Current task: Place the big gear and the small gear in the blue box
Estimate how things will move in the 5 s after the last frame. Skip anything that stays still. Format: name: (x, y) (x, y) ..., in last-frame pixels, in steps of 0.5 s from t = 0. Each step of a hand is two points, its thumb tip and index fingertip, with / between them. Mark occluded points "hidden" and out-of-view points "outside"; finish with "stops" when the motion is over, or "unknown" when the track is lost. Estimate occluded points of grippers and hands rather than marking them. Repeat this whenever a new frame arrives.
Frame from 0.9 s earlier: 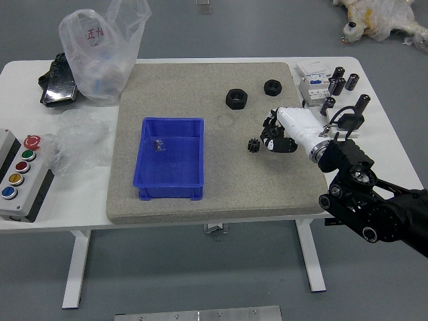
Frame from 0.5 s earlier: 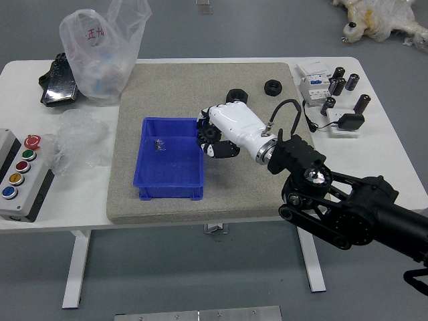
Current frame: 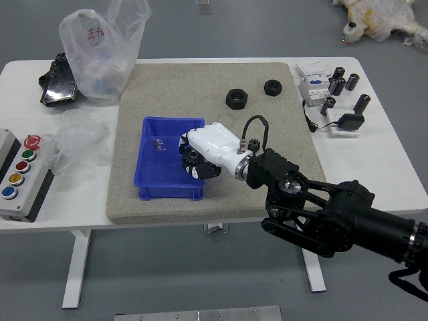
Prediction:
big black gear: (193, 156) (164, 165) (153, 168) stops
small black gear: (253, 145) (253, 145) (253, 145) (254, 145) (251, 139) (219, 133) (164, 158) (170, 159) (172, 174) (173, 183) (173, 183)
white and black robot hand: (187, 167)/(182, 149) (192, 147)/(189, 115) (223, 145)/(223, 117) (249, 150)/(250, 133) (253, 144)/(250, 133) (223, 139)/(216, 126) (170, 163)/(160, 151) (179, 157)/(171, 143) (199, 139)/(200, 115) (247, 121)/(253, 93) (308, 107)/(315, 79)

